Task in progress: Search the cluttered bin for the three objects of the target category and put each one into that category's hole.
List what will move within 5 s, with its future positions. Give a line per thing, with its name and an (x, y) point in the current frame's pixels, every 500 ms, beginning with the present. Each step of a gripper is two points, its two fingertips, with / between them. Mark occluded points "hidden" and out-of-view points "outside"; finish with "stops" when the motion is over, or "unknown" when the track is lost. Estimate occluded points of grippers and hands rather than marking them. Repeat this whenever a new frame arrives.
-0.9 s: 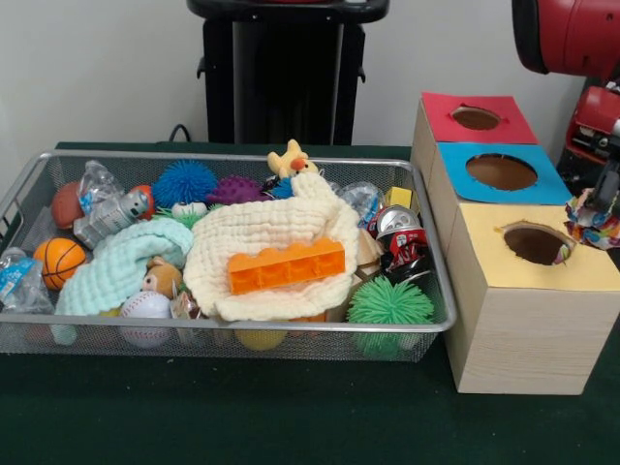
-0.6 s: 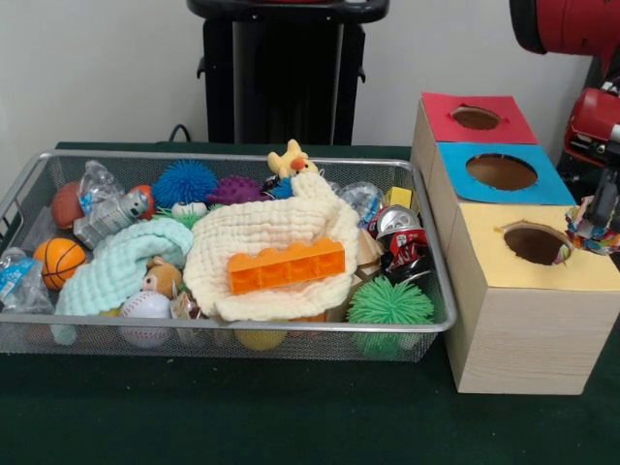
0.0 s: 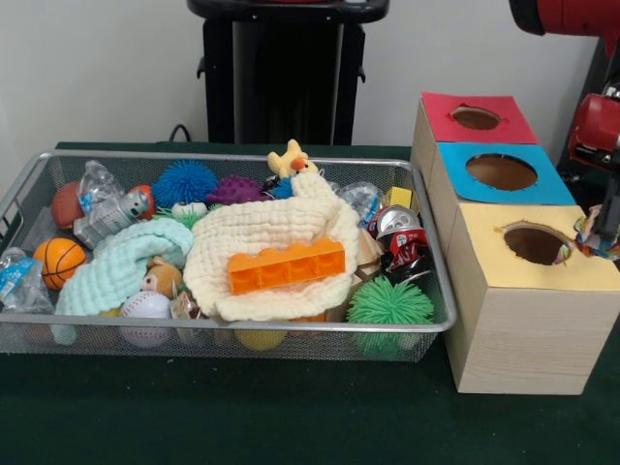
crumpled multicolored wrapper: (605, 232) (603, 232) (586, 236) (546, 243) (507, 243) (486, 238) (494, 229) (516, 225) stops
gripper: (611, 230)/(611, 230) outside (607, 234)/(607, 234) (563, 246)/(563, 246) (518, 250)/(518, 250) (489, 245)/(489, 245) (495, 234)/(495, 234) (518, 227)/(518, 227) (521, 227)/(521, 227) (512, 231)/(512, 231) (509, 232)/(509, 232)

